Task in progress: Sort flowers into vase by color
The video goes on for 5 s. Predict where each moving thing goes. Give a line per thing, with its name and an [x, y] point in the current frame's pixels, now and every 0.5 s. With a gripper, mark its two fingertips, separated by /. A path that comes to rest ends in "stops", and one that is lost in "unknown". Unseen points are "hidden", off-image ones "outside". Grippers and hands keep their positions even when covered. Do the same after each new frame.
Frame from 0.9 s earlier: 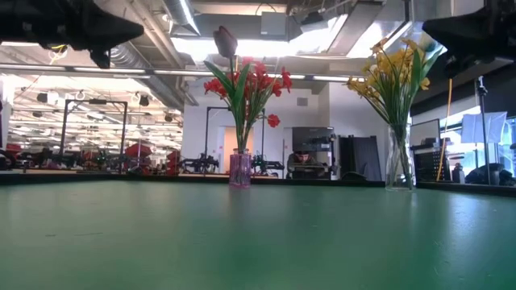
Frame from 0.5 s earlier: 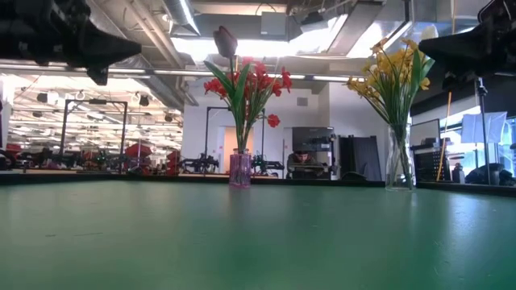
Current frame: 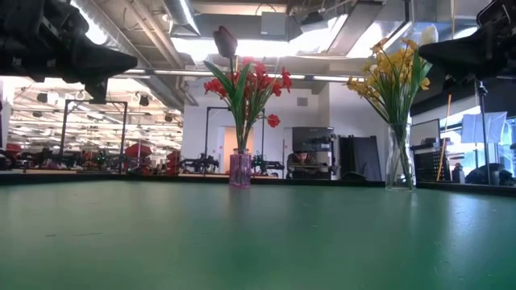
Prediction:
robot's right gripper: [421, 53]/[421, 53] [412, 71]/[412, 72] stops

